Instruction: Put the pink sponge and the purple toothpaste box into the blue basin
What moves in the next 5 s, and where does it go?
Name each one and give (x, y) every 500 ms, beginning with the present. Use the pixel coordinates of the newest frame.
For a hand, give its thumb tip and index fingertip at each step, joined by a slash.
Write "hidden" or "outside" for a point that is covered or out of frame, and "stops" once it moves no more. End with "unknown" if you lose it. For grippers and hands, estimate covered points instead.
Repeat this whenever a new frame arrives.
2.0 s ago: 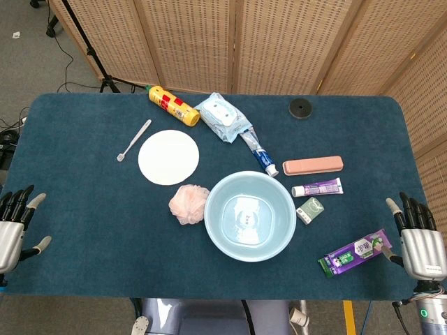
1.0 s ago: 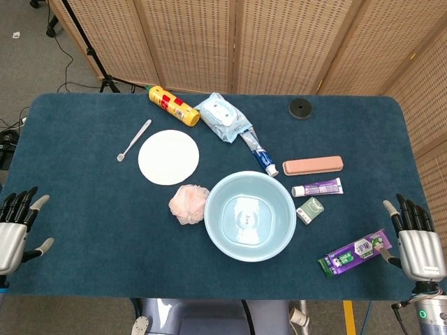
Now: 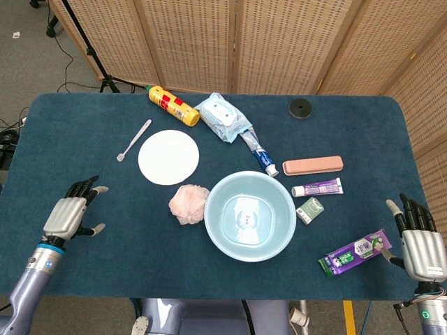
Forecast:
pink bath sponge: (189, 204) (189, 204) (189, 204) (190, 204) (189, 205) (168, 177) (184, 174) (215, 195) (245, 215) (249, 219) (251, 218)
left robot hand: (104, 225)/(108, 188) (147, 220)/(150, 181) (170, 226)/(176, 188) (180, 222)/(183, 188) (178, 217)/(181, 190) (153, 189)/(154, 164) (166, 186)/(168, 159) (194, 204)/(200, 176) (211, 213)/(219, 183) (183, 210)/(191, 177) (118, 215)/(126, 181)
right robot hand: (382, 249)/(388, 201) (384, 249)/(391, 200) (387, 248)/(398, 199) (384, 249)/(394, 200) (383, 251)/(391, 201) (381, 252)/(388, 202) (381, 251)/(391, 201) (384, 250)/(395, 200) (386, 250)/(398, 200) (386, 250)/(397, 200) (385, 250)/(394, 201)

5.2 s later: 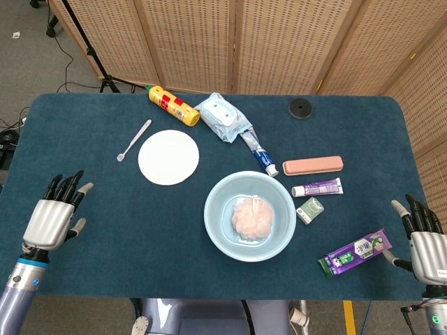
purple toothpaste box: (355, 253) (355, 253) (355, 253) (355, 253) (355, 253) (356, 254) (359, 260) (358, 250) (345, 225) (305, 211) (278, 220)
left robot hand: (84, 220)/(92, 185) (66, 237)/(71, 202) (67, 238)/(71, 203) (67, 238)/(70, 203) (69, 239)/(73, 204) (68, 239)/(72, 203) (68, 238)/(71, 202) (66, 236)/(68, 200) (61, 234)/(61, 198) stops
right robot hand: (384, 251)/(393, 202) (382, 252)/(388, 203) (381, 269)/(382, 221) (362, 277)/(358, 232) (349, 276)/(342, 234) (343, 277)/(336, 243) (345, 276)/(338, 248) (344, 267)/(337, 238) (333, 247)/(322, 216) (293, 234)/(281, 205) (268, 240)/(254, 210)

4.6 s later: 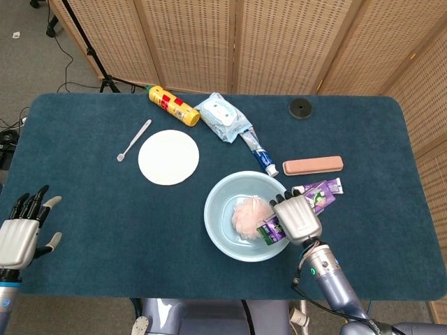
purple toothpaste box: (296, 213) (274, 222) (281, 214) stops
left robot hand: (60, 234)/(60, 198) (59, 233)/(59, 197) (59, 233)/(59, 197) (60, 234)/(61, 198) (61, 233)/(61, 197) (64, 232)/(62, 194) (68, 235)/(69, 198) (71, 237)/(71, 200) (72, 237)/(72, 200) stops
right robot hand: (285, 236)/(272, 205) (264, 241)/(250, 211) (262, 236)/(247, 201) (303, 232)/(292, 193) (337, 228)/(330, 185) (357, 224)/(353, 177) (355, 215)/(349, 170) (337, 213)/(328, 171) (321, 211)/(310, 173) (316, 209)/(307, 177) (316, 210)/(309, 186)

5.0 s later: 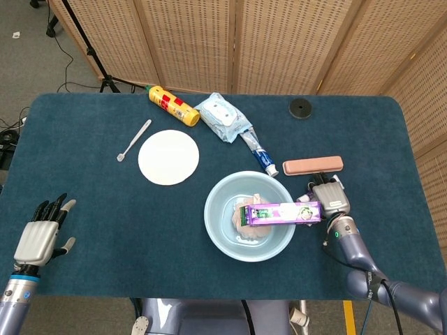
purple toothpaste tube: (319, 192) hidden hidden (338, 190) (341, 187) (343, 182) (344, 182) (347, 183) (349, 185) (330, 192) (299, 203)
small green and white box: (311, 211) (313, 210) (316, 209) (321, 205) (327, 201) (327, 196) (327, 196) (330, 197) (332, 199) (316, 207) (287, 218)
left robot hand: (74, 239)/(75, 201) (75, 240)/(76, 202) (75, 239)/(76, 202) (74, 238)/(74, 200) (73, 238)/(72, 199) (72, 238)/(71, 198) (72, 238)/(70, 198) (72, 238)/(71, 198) (73, 238)/(72, 199) (72, 238)/(70, 198) (70, 238)/(67, 197)
right robot hand: (316, 210)/(309, 186) (318, 211)/(312, 191) (320, 210)/(315, 192) (324, 207)/(320, 184) (330, 203)/(326, 175) (332, 198)/(327, 169) (332, 198)/(327, 168) (335, 199)/(331, 170) (337, 201)/(332, 171) (320, 209)/(312, 178) (291, 221)/(281, 189)

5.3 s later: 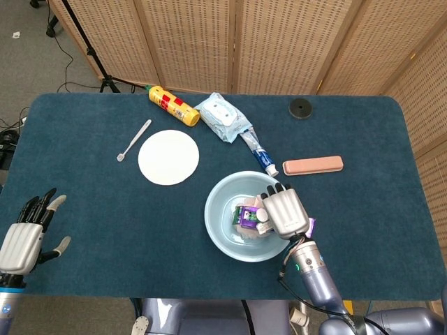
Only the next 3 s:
purple toothpaste box: (274, 221) (271, 226) (266, 231) (263, 231) (262, 235) stops
purple toothpaste tube: (280, 210) (273, 208) (261, 199) stops
small green and white box: (269, 225) (256, 224) (222, 224) (221, 219) stops
right robot hand: (273, 228)/(263, 197) (268, 224)/(260, 193) (265, 225)/(254, 191) (294, 231)/(284, 195) (349, 242)/(343, 205) (383, 253)/(383, 215) (388, 255)/(390, 217)

